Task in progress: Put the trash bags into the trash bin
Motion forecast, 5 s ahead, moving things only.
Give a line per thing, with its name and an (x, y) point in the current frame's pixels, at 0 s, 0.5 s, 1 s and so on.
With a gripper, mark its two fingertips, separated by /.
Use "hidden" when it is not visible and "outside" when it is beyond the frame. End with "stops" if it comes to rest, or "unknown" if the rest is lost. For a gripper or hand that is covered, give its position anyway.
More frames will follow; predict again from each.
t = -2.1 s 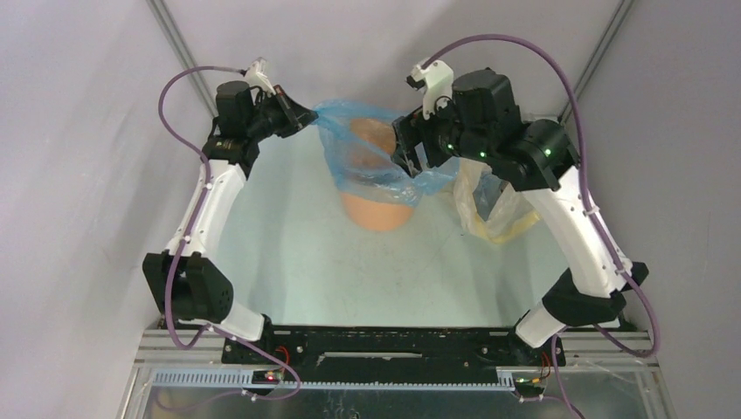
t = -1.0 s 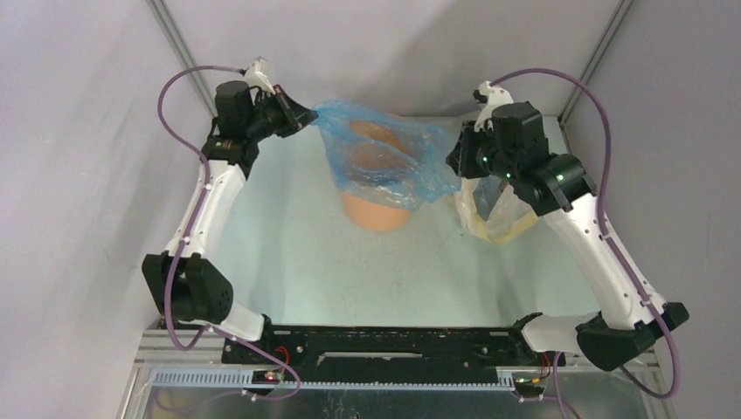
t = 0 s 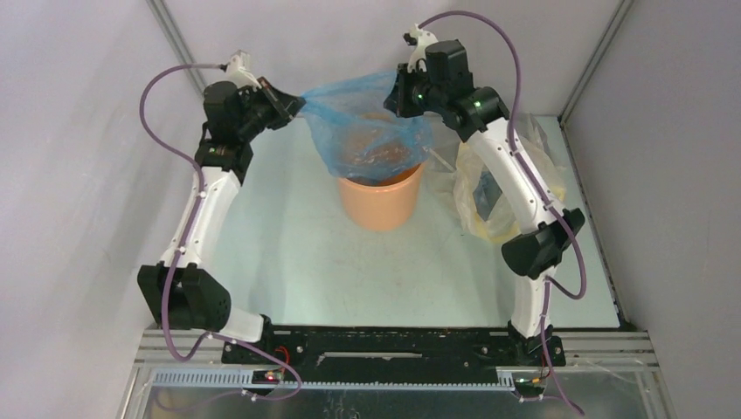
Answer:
blue trash bag: (368, 128) (373, 138) (373, 143) (374, 149) (376, 144) (379, 145) (383, 150) (380, 146) (380, 147) (377, 149) (374, 154)
robot's left gripper: (304, 100)/(304, 100) (322, 115)/(322, 115) (322, 125)/(322, 125) (345, 140)/(345, 140) (341, 135)/(341, 135) (316, 137)/(316, 137) (318, 158)/(318, 158) (314, 142)/(314, 142) (316, 147)/(316, 147) (317, 145)/(317, 145) (317, 137)/(317, 137)
robot's right gripper: (386, 104)/(386, 104) (370, 128)/(370, 128) (356, 149)/(356, 149) (380, 162)/(380, 162) (401, 117)/(401, 117) (419, 135)/(419, 135) (432, 142)/(432, 142) (433, 131)/(433, 131) (433, 139)/(453, 139) (390, 147)/(412, 121) (364, 183)/(377, 158)

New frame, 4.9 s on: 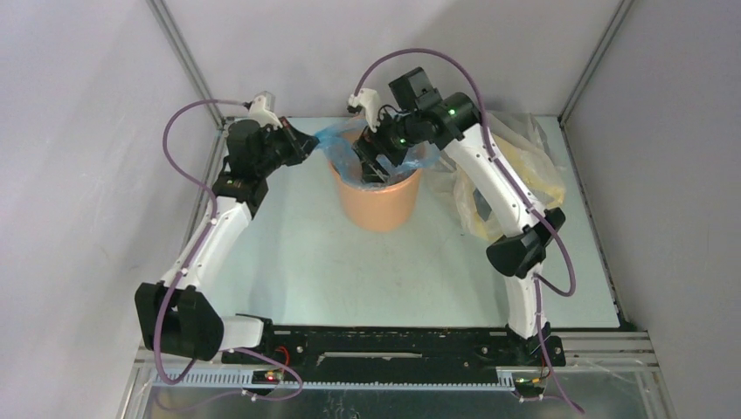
robot's left gripper: (317, 139)/(317, 139) (316, 136)/(316, 136) (321, 138)/(321, 138) (319, 134)/(319, 134) (318, 146)/(318, 146) (315, 144)/(315, 144) (316, 141)/(316, 141) (316, 154)/(316, 154) (320, 159)/(320, 159) stops
robot's right gripper: (363, 180)/(377, 154) (375, 171)/(375, 171) (379, 173)/(379, 173) (377, 167)/(380, 162) (372, 190)/(372, 190) (371, 193)/(371, 193) (376, 186)/(376, 186) (376, 202)/(376, 202) (376, 205)/(377, 205) (377, 214)/(386, 202) (417, 173)/(434, 166)

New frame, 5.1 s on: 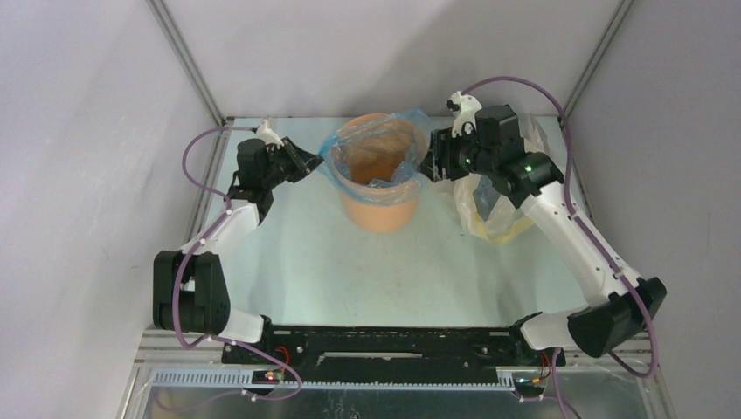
robot's left gripper: (320, 159)/(321, 158) (321, 158)/(321, 158) (323, 160)/(323, 160) (323, 152)/(323, 152) (317, 153)/(323, 149) (316, 149)/(322, 146) (321, 148)/(323, 147) (325, 146)/(325, 146) (328, 147)/(328, 147) (330, 136)/(331, 135) (333, 140)/(333, 140)
robot's right gripper: (418, 168)/(436, 163) (428, 163)/(429, 163) (434, 170)/(438, 170) (438, 164)/(445, 165) (446, 145)/(462, 144) (426, 118)/(441, 116) (421, 111)/(423, 110) (420, 106)/(420, 106) (418, 115)/(418, 115) (412, 141)/(412, 141) (418, 136)/(418, 136)

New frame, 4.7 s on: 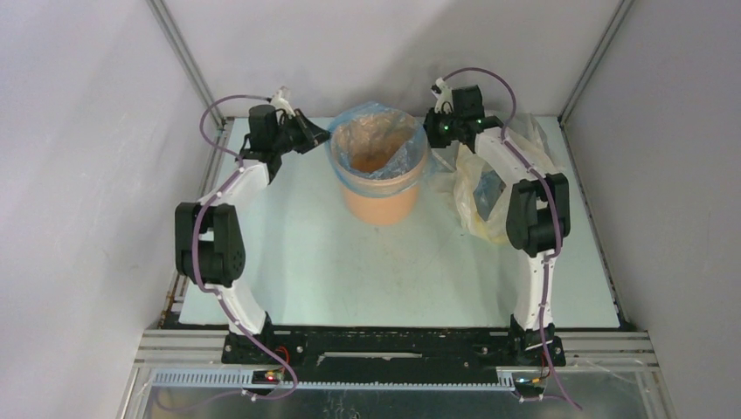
blue trash bag: (379, 149) (379, 149) (377, 150) (378, 151) (378, 152) (377, 152) (377, 153) (379, 155) (387, 163) (398, 174) (399, 175)
orange trash bin: (380, 167) (380, 166) (379, 164) (379, 164) (379, 164) (379, 164) (379, 164) (379, 165) (386, 170) (397, 178) (398, 178)
robot's left gripper: (331, 135)/(331, 135) (333, 142)/(333, 142) (333, 145)/(333, 145) (333, 144)/(333, 144) (330, 137)/(330, 137) (325, 138)/(328, 136) (327, 138)/(328, 138) (337, 144)/(338, 143) (349, 145)/(349, 145) (356, 171)/(357, 171) (356, 168)/(356, 168)
robot's right gripper: (414, 144)/(414, 144) (418, 134)/(418, 134) (411, 135)/(411, 135) (414, 151)/(414, 151) (424, 136)/(424, 136) (430, 129)/(442, 128) (389, 102)/(389, 102) (376, 145)/(376, 145) (383, 184)/(383, 184) (385, 188)/(385, 188) (399, 177)/(399, 177)

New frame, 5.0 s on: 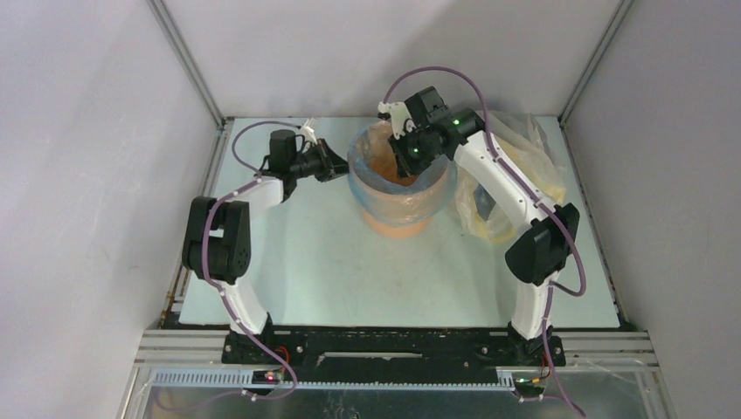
robot's left gripper: (356, 168)/(356, 168) (355, 168)/(355, 168) (355, 167)/(355, 167) (355, 167)/(355, 167) (354, 161)/(354, 161) (353, 160)/(354, 160) (353, 159)/(354, 159) (354, 161)/(355, 160) (349, 165)/(354, 162) (320, 169)/(335, 162) (322, 149)/(350, 145)
robot's right gripper: (399, 177)/(399, 177) (395, 187)/(395, 187) (401, 202)/(401, 202) (403, 207)/(403, 207) (405, 217)/(405, 217) (405, 226)/(405, 226) (405, 225)/(405, 225) (404, 208)/(404, 208) (402, 181)/(404, 180) (425, 169)/(448, 159) (453, 181)/(489, 181)

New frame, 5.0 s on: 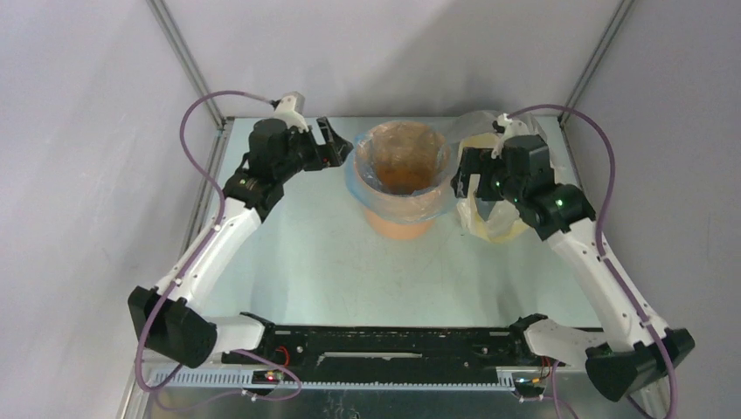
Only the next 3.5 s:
blue trash bag: (402, 171) (402, 171) (395, 171) (386, 171) stops
robot's left gripper: (323, 148)/(350, 145) (335, 161)/(361, 159) (347, 156)/(355, 156) (339, 154)/(346, 154) (308, 157)/(342, 155) (250, 209)/(279, 194) (237, 220)/(267, 207) (235, 215)/(266, 205)
robot's right gripper: (454, 181)/(489, 181) (467, 183)/(504, 184) (469, 187)/(505, 188) (470, 191)/(506, 194) (476, 205)/(510, 208) (490, 220)/(521, 223) (490, 209)/(522, 211) (488, 204)/(520, 205)

